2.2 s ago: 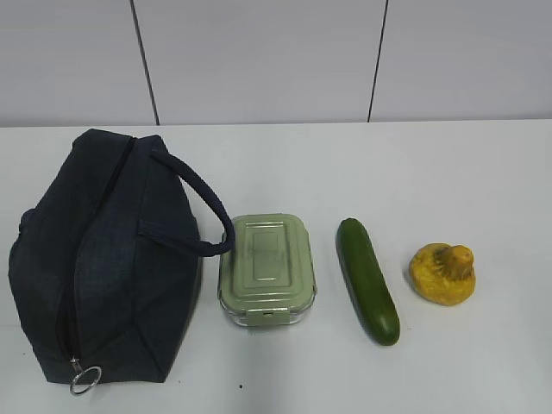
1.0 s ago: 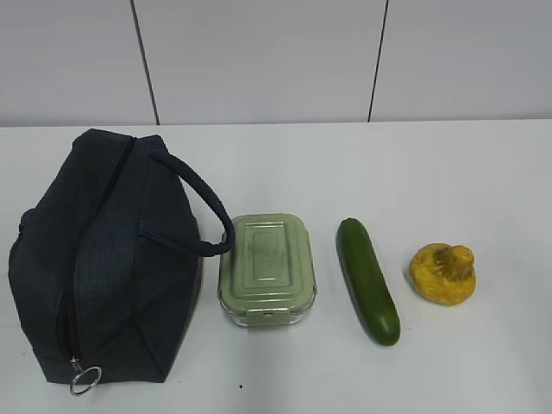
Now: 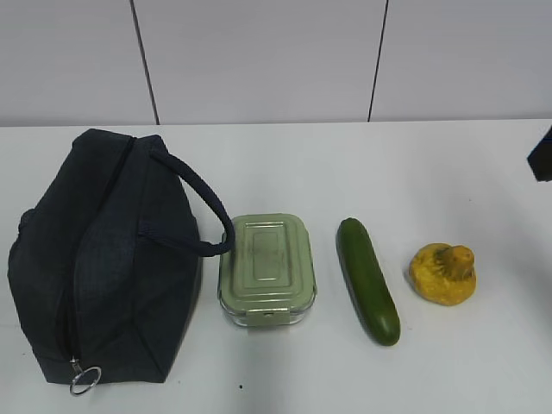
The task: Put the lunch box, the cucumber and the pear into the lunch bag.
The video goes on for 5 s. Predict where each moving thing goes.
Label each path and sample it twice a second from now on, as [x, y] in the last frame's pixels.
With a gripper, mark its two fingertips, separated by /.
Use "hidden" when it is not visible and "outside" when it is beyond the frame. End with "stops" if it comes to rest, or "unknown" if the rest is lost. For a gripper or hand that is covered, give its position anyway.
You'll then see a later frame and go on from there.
robot's left gripper: outside outside outside outside outside outside outside outside outside outside outside/[22, 216]
robot's right gripper: [534, 168]/outside [448, 211]/[495, 198] [439, 244]/[484, 231] [435, 265]/[478, 251] [436, 275]/[473, 263] [444, 269]/[465, 262] stops

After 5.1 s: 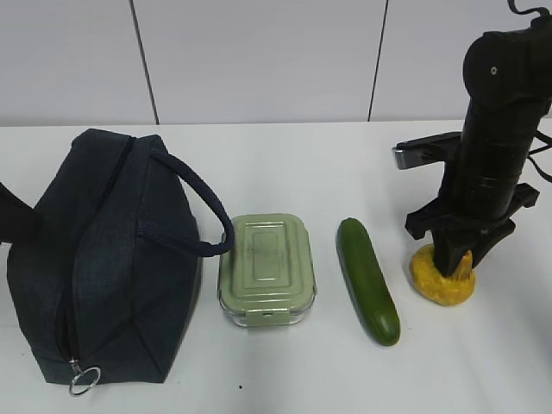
dark blue lunch bag: [105, 258] [105, 258] [129, 249] [140, 244] [146, 239] [151, 236] stops
bumpy yellow pear: [442, 274] [442, 274] [442, 274] [400, 227] [348, 171] [272, 113] [175, 99] [151, 131] [181, 151] hidden hidden
robot's left gripper: [8, 235]/[37, 231] [28, 256]/[38, 255] [62, 235]/[62, 235] [86, 212]/[86, 212] [106, 217]/[106, 217] [110, 211]/[110, 211] stops
robot's right gripper: [447, 272]/[467, 265] [447, 272]/[467, 265] [447, 271]/[467, 265] [446, 246]/[466, 240] [403, 182]/[423, 180] [284, 99]/[299, 108] [190, 91]/[209, 99] [156, 120]/[175, 125] [196, 150]/[214, 147] [183, 149]/[215, 144] [277, 100]/[309, 86]

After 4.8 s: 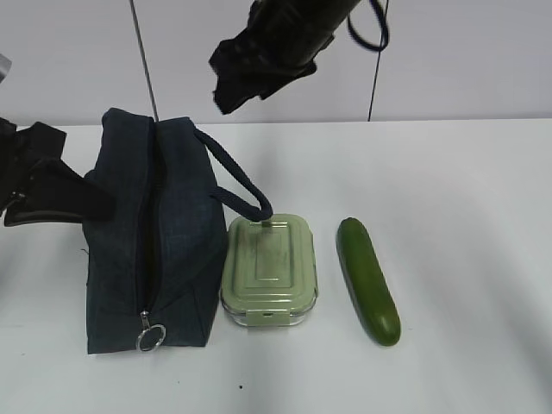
green cucumber: [367, 281] [367, 281] [367, 281] [368, 281] [373, 279] [378, 273] [355, 190] [264, 129] [176, 137] [164, 186] hidden
robot's right gripper: [229, 104]/[261, 93] [321, 124]/[347, 112] [352, 226]/[378, 211] [348, 277]/[385, 254] [353, 291]/[383, 272] [361, 283]/[383, 268] [355, 190]/[380, 176] [235, 124]/[262, 123] [152, 130]/[179, 141] [146, 179]/[173, 190] [137, 180]/[175, 195]

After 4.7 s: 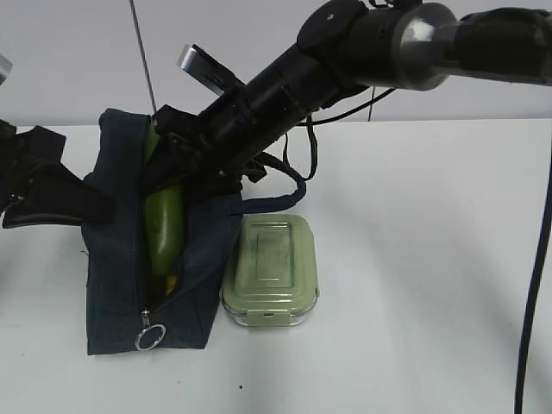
robot's right gripper: [143, 183]/[175, 196] [137, 160]/[175, 171] [186, 59]/[225, 58] outside [316, 16]/[354, 10] [372, 160]/[410, 150] [361, 202]/[392, 201] [341, 210]/[357, 219] [326, 243]/[337, 256] [323, 246]/[333, 260] [315, 236]/[333, 260]

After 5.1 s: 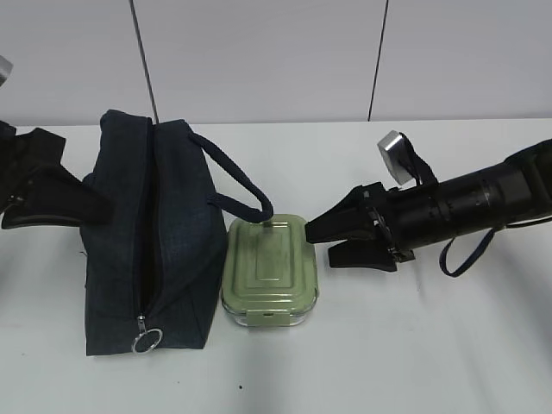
green-lidded lunch box: [270, 270] [270, 270] [269, 270] [264, 272] [258, 272] [253, 272] [247, 270] [245, 270] [249, 274] [258, 276] [263, 276]
robot's right gripper: [310, 234]/[328, 257] [301, 246]/[321, 267] [297, 255]/[316, 279] [280, 262]/[300, 285] [279, 266]/[296, 284] [279, 262]/[293, 277] [277, 258]/[289, 273] [276, 253]/[286, 265] [278, 265]/[292, 278] [277, 263]/[298, 284] [285, 257]/[310, 276]

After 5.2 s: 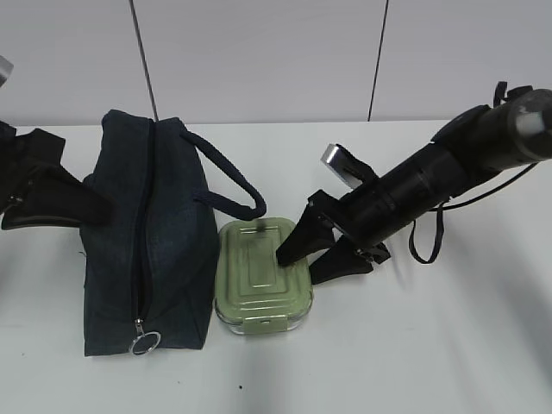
dark blue lunch bag: [149, 235] [149, 235] [149, 235] [149, 235] [149, 235] [149, 235] [150, 236] [152, 238] [154, 239] [161, 238] [165, 235]
green-lidded lunch box: [263, 276] [272, 276] [281, 275] [289, 275] [295, 219] [300, 161] [273, 137] [221, 139] [169, 141] [181, 178] [198, 205]
robot's right gripper: [281, 259]/[307, 276] [271, 265]/[296, 275] [274, 271]/[294, 279] [302, 262]/[320, 270] [326, 231]/[343, 239] [327, 161]/[343, 169] [303, 100]/[318, 115] [200, 80]/[217, 101] [177, 113]/[196, 131] [216, 185]/[236, 193] [203, 191]/[226, 199]

